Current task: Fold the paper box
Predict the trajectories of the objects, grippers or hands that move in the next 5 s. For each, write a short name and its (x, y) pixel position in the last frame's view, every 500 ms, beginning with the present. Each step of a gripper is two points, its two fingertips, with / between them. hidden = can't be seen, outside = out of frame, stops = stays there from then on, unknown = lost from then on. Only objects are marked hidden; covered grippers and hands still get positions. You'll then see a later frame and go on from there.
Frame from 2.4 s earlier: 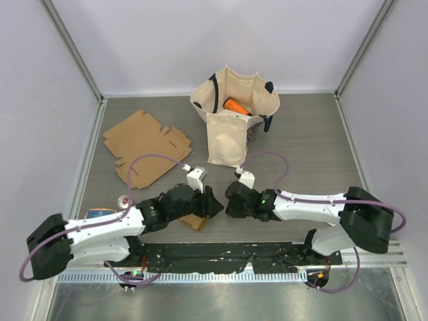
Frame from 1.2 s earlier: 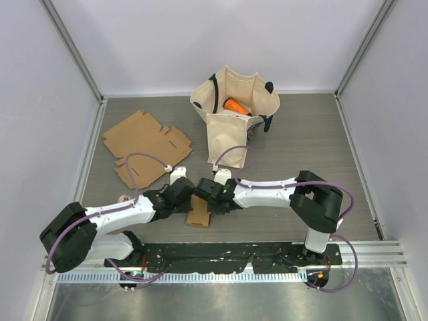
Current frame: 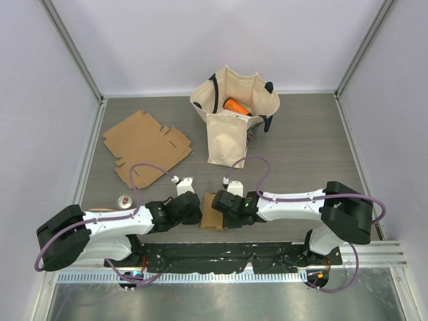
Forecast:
small brown cardboard box: (213, 211) (213, 211) (214, 212) (216, 212) (217, 212) (217, 212) (217, 213) (216, 213) (214, 213) (215, 210) (225, 194)
robot's left gripper: (200, 215)/(203, 215) (201, 216)/(204, 216) (196, 212)/(204, 212) (197, 203)/(208, 200) (209, 205)/(213, 204) (202, 202)/(217, 200) (211, 203)/(235, 209) (208, 207)/(230, 215) (204, 208)/(226, 218) (203, 210)/(223, 216) (226, 196)/(234, 192)
robot's right gripper: (226, 225)/(227, 225) (228, 223)/(228, 223) (232, 214)/(238, 214) (227, 198)/(240, 200) (224, 203)/(228, 204) (228, 198)/(236, 199) (260, 179)/(275, 183) (263, 185)/(278, 188) (260, 187)/(275, 190) (249, 198)/(263, 201) (238, 190)/(251, 192)

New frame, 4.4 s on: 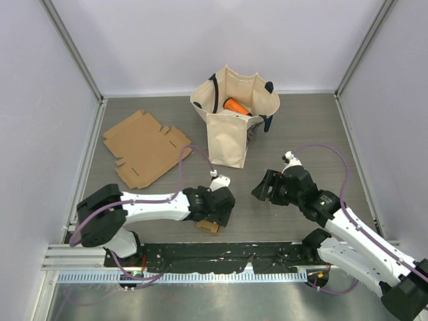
small brown cardboard box: (213, 215) (221, 196) (234, 188) (233, 187) (233, 186) (233, 186) (232, 187) (232, 188) (230, 192) (221, 191) (224, 191)
robot's left gripper: (204, 210)/(224, 218) (216, 199)/(228, 196) (236, 192)/(237, 189) (236, 190)/(236, 188) (237, 189)/(236, 187) (236, 189)/(235, 188) (235, 188)/(235, 188) (232, 189)/(236, 191) (217, 186)/(233, 194) (211, 185)/(228, 194) (209, 185)/(226, 194)
robot's right gripper: (253, 193)/(267, 195) (240, 194)/(253, 196) (239, 176)/(248, 180) (239, 172)/(245, 177) (238, 171)/(245, 175) (239, 173)/(245, 176) (243, 172)/(253, 177) (251, 175)/(266, 178) (230, 182)/(245, 184) (225, 176)/(239, 178) (220, 174)/(227, 175)

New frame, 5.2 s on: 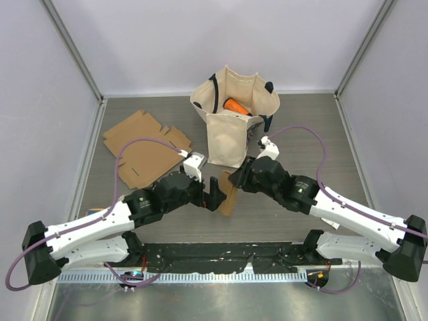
small brown cardboard box: (227, 193) (310, 150) (338, 133) (331, 133) (327, 134) stops
large die-cut cardboard box blank: (146, 148) (146, 148) (146, 148) (146, 148) (146, 148) (146, 148) (146, 148) (146, 148) (143, 144) (151, 126) (201, 124)
robot's left gripper: (205, 185)/(226, 194) (186, 182)/(206, 191) (188, 188)/(207, 203) (189, 190)/(207, 205) (180, 187)/(201, 200) (158, 164)/(182, 162) (133, 157)/(153, 145) (119, 160)/(143, 154) (119, 164)/(144, 161) (117, 167)/(141, 165) (134, 153)/(157, 156)
robot's right gripper: (231, 177)/(238, 179) (330, 143)/(337, 146) (330, 121)/(334, 119) (325, 119)/(330, 117) (314, 116)/(330, 112) (291, 111)/(315, 119) (183, 184)/(201, 182) (162, 167)/(173, 172) (159, 161)/(162, 163) (161, 145)/(161, 145) (213, 124)/(214, 123)

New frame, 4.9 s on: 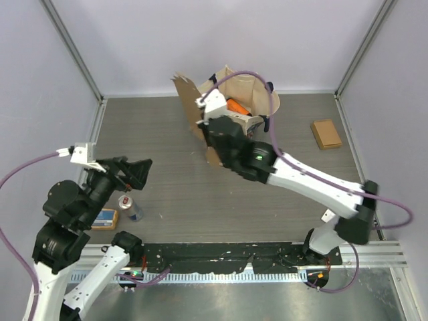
large die-cut cardboard box blank: (199, 120) (220, 161) (215, 168) (214, 175) (215, 185) (214, 182) (213, 178) (215, 178) (218, 180) (222, 186) (223, 193)
robot's left gripper: (129, 156)/(152, 158) (193, 113)/(207, 131) (206, 124)/(211, 145) (207, 144)/(207, 144) (199, 109)/(202, 112) (219, 126)/(220, 127) (223, 136)/(226, 140) (169, 140)/(174, 141) (189, 156)/(190, 156) (179, 167)/(188, 168) (183, 154)/(190, 156)
robot's right gripper: (208, 121)/(208, 121) (249, 154)/(249, 154) (239, 160)/(239, 160) (228, 153)/(229, 152) (225, 163)/(225, 163) (224, 157)/(224, 156) (223, 154)/(223, 154) (227, 156)/(227, 156) (227, 152)/(227, 152) (218, 162)/(219, 161) (215, 166)/(215, 166)

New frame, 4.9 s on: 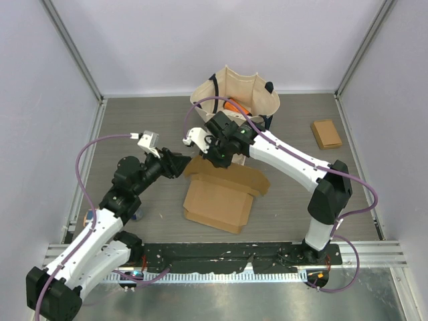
large die-cut cardboard box blank: (223, 193) (222, 194) (221, 195) (220, 196) (217, 197) (214, 197) (217, 197) (220, 196) (223, 196) (225, 197) (228, 196)
robot's left gripper: (182, 154)/(190, 157) (194, 157)/(198, 159) (197, 159)/(197, 159) (194, 160)/(195, 160) (190, 163)/(190, 163) (187, 162)/(187, 162) (187, 166)/(187, 166) (186, 166)/(188, 166) (173, 172)/(183, 173) (166, 183)/(179, 180) (154, 177)/(168, 174)
robot's right gripper: (216, 166)/(216, 166) (214, 167)/(214, 167) (212, 170)/(215, 163) (223, 154)/(245, 152) (210, 162)/(217, 179) (218, 158)/(220, 166) (222, 156)/(223, 165) (220, 160)/(221, 161) (224, 166)/(225, 166) (226, 166)/(226, 167) (229, 165)/(229, 165)

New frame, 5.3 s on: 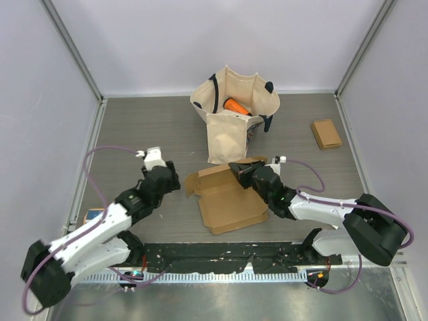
large die-cut cardboard box blank: (230, 196) (240, 201) (245, 208) (235, 196) (236, 197) (237, 198) (238, 199) stops
robot's left gripper: (163, 177)/(177, 175) (198, 181)/(205, 182) (198, 182)/(208, 184) (184, 176)/(193, 177) (176, 179)/(188, 179) (165, 182)/(179, 180) (192, 187)/(202, 191) (199, 189)/(210, 196) (197, 185)/(209, 191) (175, 187)/(188, 188) (195, 186)/(207, 192)

